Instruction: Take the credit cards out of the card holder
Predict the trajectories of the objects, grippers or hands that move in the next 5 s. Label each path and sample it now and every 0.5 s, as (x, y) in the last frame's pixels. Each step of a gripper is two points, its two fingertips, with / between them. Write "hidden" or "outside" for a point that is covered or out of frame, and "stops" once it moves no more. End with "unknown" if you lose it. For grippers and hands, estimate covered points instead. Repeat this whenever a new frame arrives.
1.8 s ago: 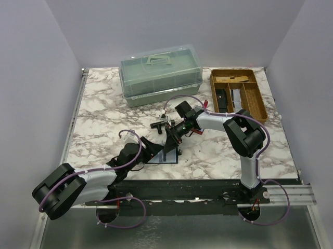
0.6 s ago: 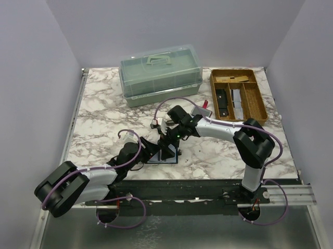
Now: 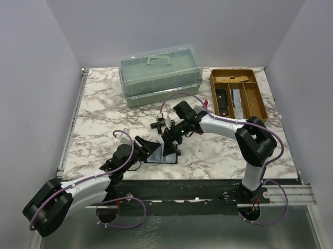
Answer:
robot's left gripper: (155, 147)/(159, 143) (155, 149)/(158, 147) (156, 149)/(156, 148) (156, 149)/(157, 149) (157, 149)/(158, 148) (158, 148)/(159, 147) (160, 147)/(161, 147) (162, 146)/(163, 146) stops

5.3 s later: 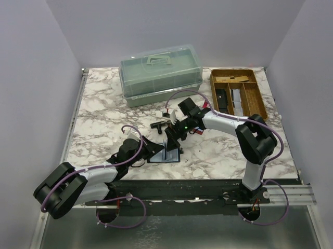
robot's left gripper: (163, 146)/(163, 146) (163, 146)/(164, 146) (163, 147)/(163, 147) (163, 146)/(163, 146) (163, 147)/(163, 146) (163, 147)/(163, 147) (162, 148)/(163, 147) (152, 151)/(158, 148) (152, 156)/(160, 155) (158, 150)/(170, 152) (160, 150)/(169, 152)
robot's right gripper: (167, 150)/(172, 141) (164, 148)/(169, 140) (163, 149)/(169, 140) (163, 152)/(168, 142) (164, 152)/(168, 143) (165, 152)/(170, 143) (164, 152)/(169, 143) (162, 149)/(168, 140) (163, 144)/(169, 135) (176, 134)/(180, 126) (176, 135)/(179, 127)

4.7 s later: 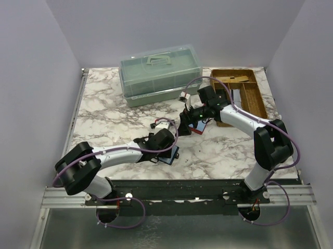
black card holder with clear sleeves: (163, 151) (163, 151) (163, 151) (162, 151) (161, 151) (161, 151) (161, 151) (168, 153) (172, 154) stops
grey card with dark stripe: (170, 154) (170, 154) (170, 154) (169, 154) (168, 154) (168, 154) (168, 154) (175, 153) (179, 153) stops
robot's left gripper: (159, 150)/(169, 152) (160, 151)/(168, 152) (157, 152)/(159, 151) (148, 150)/(151, 148) (145, 147)/(149, 145) (144, 148)/(150, 147) (139, 149)/(152, 145) (150, 152)/(152, 151) (151, 155)/(155, 153) (153, 157)/(157, 153) (158, 154)/(160, 153)
robot's right gripper: (176, 135)/(180, 126) (175, 135)/(179, 127) (175, 137)/(178, 129) (167, 151)/(168, 147) (165, 149)/(168, 145) (168, 147)/(171, 142) (170, 147)/(173, 142) (172, 144)/(173, 138) (171, 151)/(172, 147) (170, 155)/(172, 151) (170, 155)/(171, 151)

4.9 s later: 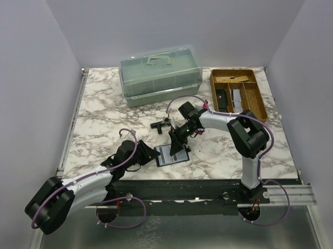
black card holder with clear sleeves: (172, 155) (172, 155) (174, 154) (175, 153) (176, 153) (176, 153) (176, 153) (176, 153) (177, 152) (178, 151) (181, 150)
grey card with dark stripe: (180, 153) (180, 153) (181, 152) (182, 151) (182, 151) (183, 151) (183, 151) (183, 151) (184, 151) (185, 150) (188, 149)
robot's left gripper: (158, 155)/(160, 153) (159, 155)/(161, 153) (160, 154)/(161, 153) (162, 153)/(163, 152) (165, 151)/(165, 151) (164, 153)/(164, 153) (165, 152)/(165, 152) (165, 153)/(165, 153) (169, 154)/(169, 154) (170, 153)/(170, 153) (172, 151)/(172, 151)
robot's right gripper: (170, 155)/(171, 151) (170, 154)/(171, 151) (170, 153)/(172, 149) (179, 145)/(182, 141) (183, 146)/(186, 143) (186, 146)/(190, 141) (186, 146)/(189, 140) (184, 146)/(187, 139) (184, 146)/(187, 138) (184, 144)/(188, 135) (183, 148)/(186, 145)

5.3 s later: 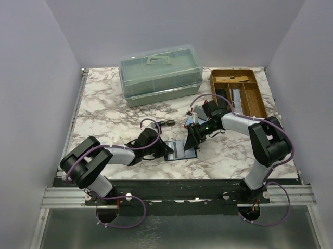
robot's right gripper: (184, 149)/(188, 147) (182, 147)/(185, 146) (181, 148)/(184, 149) (182, 150)/(183, 150) (186, 147)/(186, 147) (182, 149)/(184, 149) (181, 149)/(182, 150) (183, 146)/(185, 148) (178, 150)/(180, 151) (179, 150)/(179, 150) (182, 149)/(182, 149)

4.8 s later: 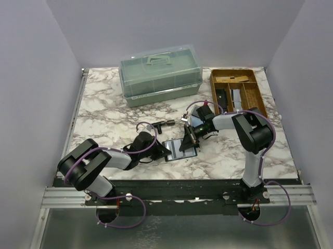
grey card with dark stripe: (188, 148) (187, 148) (186, 145) (188, 141) (209, 118) (236, 91) (238, 97) stops
robot's left gripper: (170, 152)/(170, 152) (168, 153)/(168, 153) (163, 154)/(163, 154) (153, 143)/(159, 141) (152, 128)/(164, 128) (148, 131)/(160, 135) (145, 131)/(158, 135) (144, 130)/(157, 134) (140, 127)/(154, 129) (151, 136)/(163, 135) (168, 144)/(180, 145)
robot's right gripper: (180, 150)/(180, 150) (184, 150)/(184, 150) (188, 147)/(188, 147) (191, 142)/(191, 142) (205, 116)/(205, 116) (241, 93)/(241, 93) (242, 100)/(242, 100) (239, 100)/(244, 100) (243, 92)/(250, 90) (230, 107)/(242, 100) (222, 124)/(227, 115)

